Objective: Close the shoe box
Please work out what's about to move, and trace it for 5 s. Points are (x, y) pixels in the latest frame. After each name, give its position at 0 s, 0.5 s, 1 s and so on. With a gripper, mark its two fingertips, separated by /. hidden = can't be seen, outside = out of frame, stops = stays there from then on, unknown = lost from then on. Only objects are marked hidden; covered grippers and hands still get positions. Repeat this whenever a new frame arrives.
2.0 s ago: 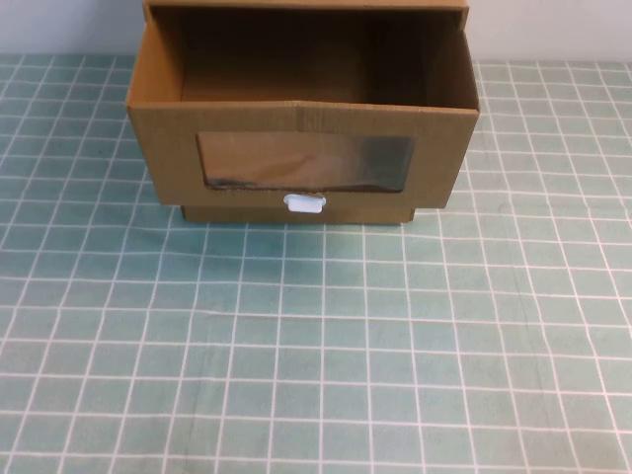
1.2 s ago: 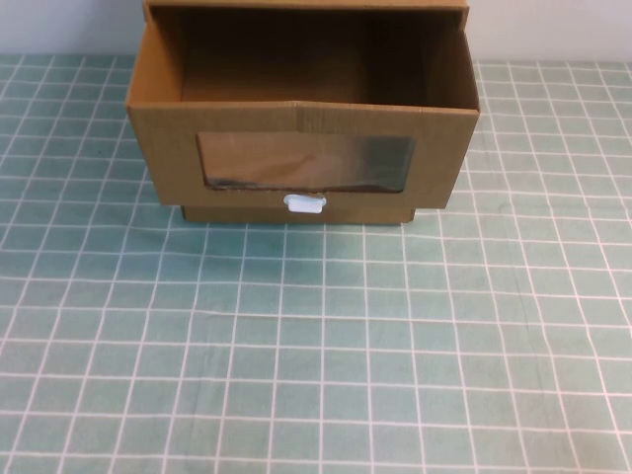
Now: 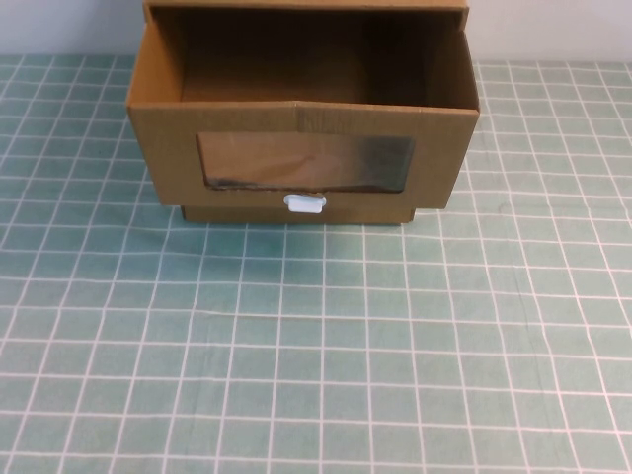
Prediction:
cardboard shoe box drawer with window: (303, 115) (303, 115) (303, 115) (303, 115) (303, 115) (306, 119) (306, 102) (306, 90) (306, 89) stops
right gripper: outside outside outside (414, 118)/(414, 141) (237, 243)/(244, 262) (224, 219)/(232, 239) (227, 188)/(235, 206) (225, 167)/(235, 186) (217, 161)/(230, 187) (252, 144)/(262, 168) (298, 106)/(305, 123)

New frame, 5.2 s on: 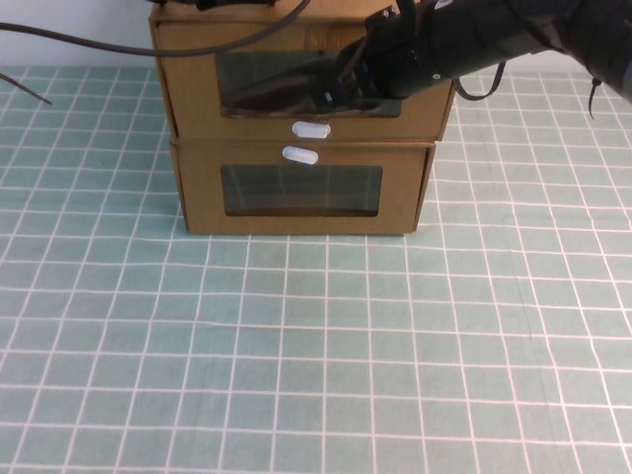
cardboard shoe box drawer with window: (307, 82) (307, 81) (307, 68) stops
left gripper: (275, 3)/(275, 0) (265, 9)/(265, 1) outside (46, 87)/(50, 59) outside outside outside outside outside outside outside
right gripper: (312, 87)/(318, 102) (305, 50)/(312, 67) outside outside outside outside (610, 467)/(621, 460) (611, 465)/(622, 458) (610, 464)/(621, 457) outside outside

